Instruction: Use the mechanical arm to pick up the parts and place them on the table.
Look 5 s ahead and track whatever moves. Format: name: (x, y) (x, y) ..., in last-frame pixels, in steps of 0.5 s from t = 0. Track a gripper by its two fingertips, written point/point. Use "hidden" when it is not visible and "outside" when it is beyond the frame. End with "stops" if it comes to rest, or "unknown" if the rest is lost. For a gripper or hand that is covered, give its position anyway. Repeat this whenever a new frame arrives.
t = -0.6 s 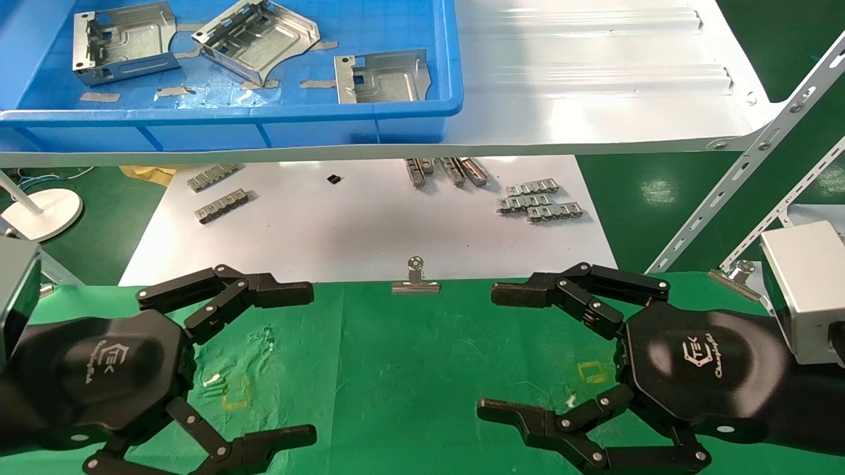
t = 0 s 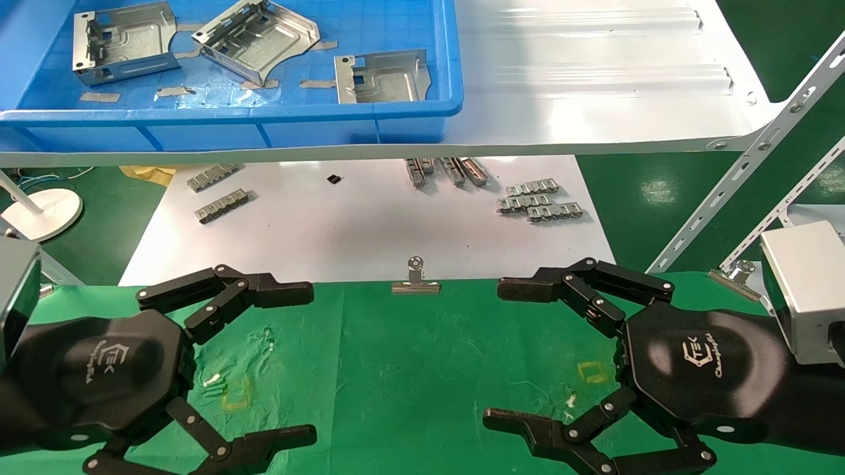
robot's left gripper: (312, 417)/(309, 300) (312, 417)/(309, 300) (312, 417)/(309, 300) (312, 417)/(309, 300) (312, 417)/(309, 300) (312, 417)/(309, 300) (313, 326)/(300, 222) outside outside (255, 4)/outside (242, 9)/outside
robot's right gripper: (491, 417)/(495, 295) (496, 426)/(500, 289) (497, 427)/(500, 289) (492, 419)/(496, 294) (478, 391)/(482, 312) (472, 361)/(474, 336) (472, 352)/(473, 345) stops

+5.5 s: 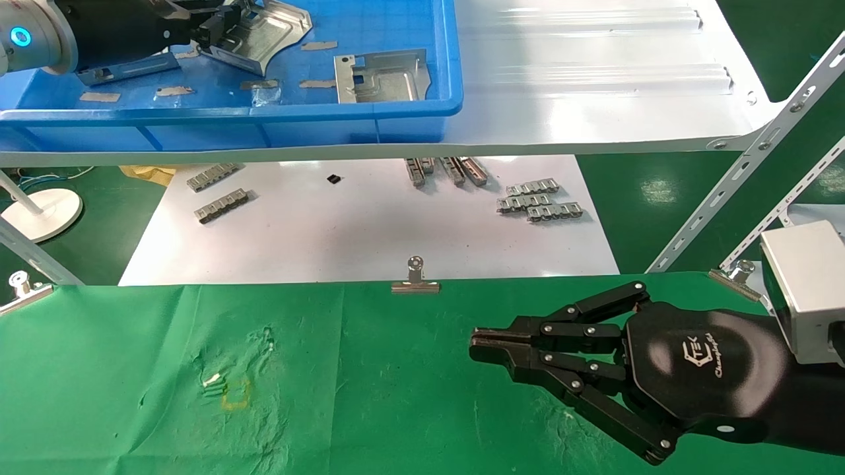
stamped metal bracket: (253, 32) (261, 4) (301, 24) (272, 214) (226, 383) (222, 391) stops
robot's left gripper: outside outside outside (278, 186)/(277, 175) (241, 340)/(244, 331) (244, 351)/(246, 341) (255, 300)/(250, 273) (254, 300)/(240, 249) (269, 308)/(254, 242) (286, 319)/(271, 245) (299, 350)/(289, 261)
robot's right gripper: (472, 352)/(473, 344) (473, 367)/(475, 331) (482, 399)/(486, 306) (494, 423)/(498, 291) stops

